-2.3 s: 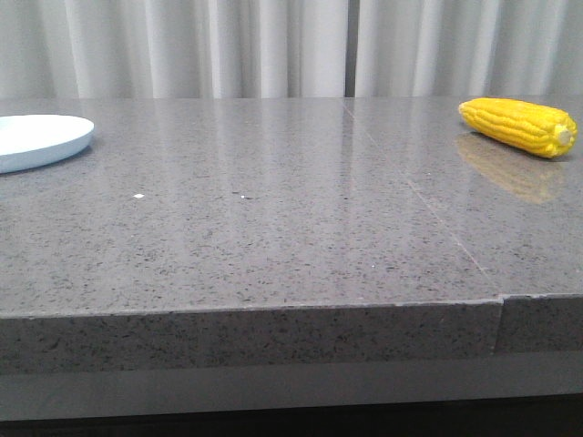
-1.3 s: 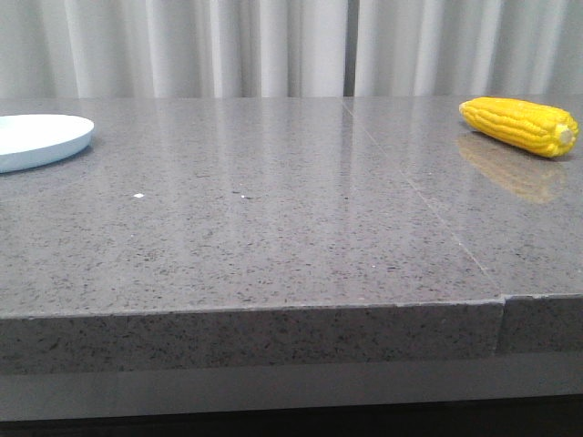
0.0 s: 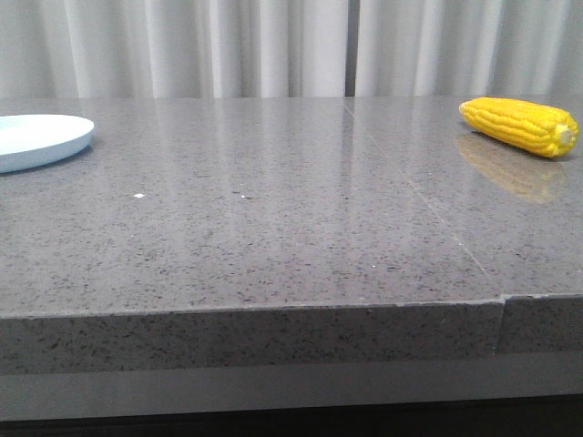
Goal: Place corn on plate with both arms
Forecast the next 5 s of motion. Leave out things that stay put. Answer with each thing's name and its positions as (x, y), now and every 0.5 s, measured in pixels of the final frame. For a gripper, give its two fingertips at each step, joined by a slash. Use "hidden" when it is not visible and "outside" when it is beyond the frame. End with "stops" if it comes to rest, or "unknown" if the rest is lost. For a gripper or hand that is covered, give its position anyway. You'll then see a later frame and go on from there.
light blue plate: (2, 143) (2, 143) (2, 143) (2, 143) (3, 143) (4, 144) (13, 137) (146, 124) (244, 139) (263, 155) (263, 159)
left gripper: outside outside outside outside outside outside outside (151, 101)/(143, 103) (177, 119)/(168, 121) (193, 98)/(166, 102) outside

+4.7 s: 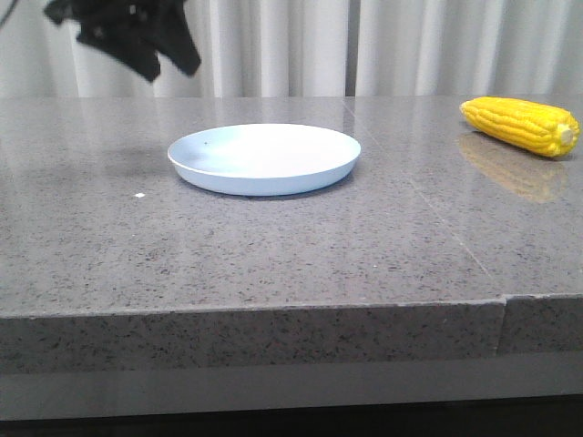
yellow corn cob: (519, 127) (519, 127) (519, 127) (519, 127) (519, 127) (519, 127) (519, 127) (497, 70) (360, 33) (284, 107) (266, 128)
right gripper: outside outside outside outside outside (493, 106)/(564, 96) (484, 136)/(551, 124) (468, 89)/(525, 74) (333, 52)/(386, 36) (256, 124)/(309, 110) outside

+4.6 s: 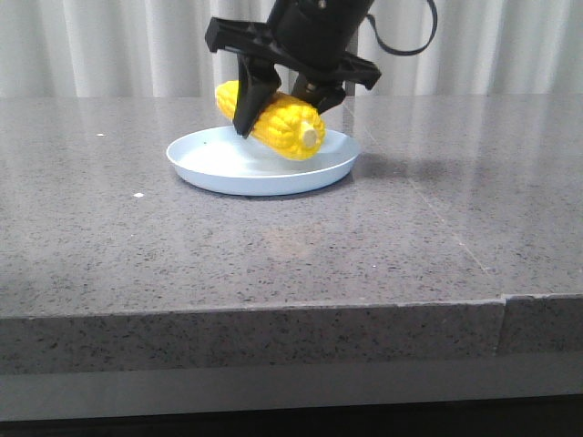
yellow corn cob: (271, 120) (265, 129) (259, 138) stops

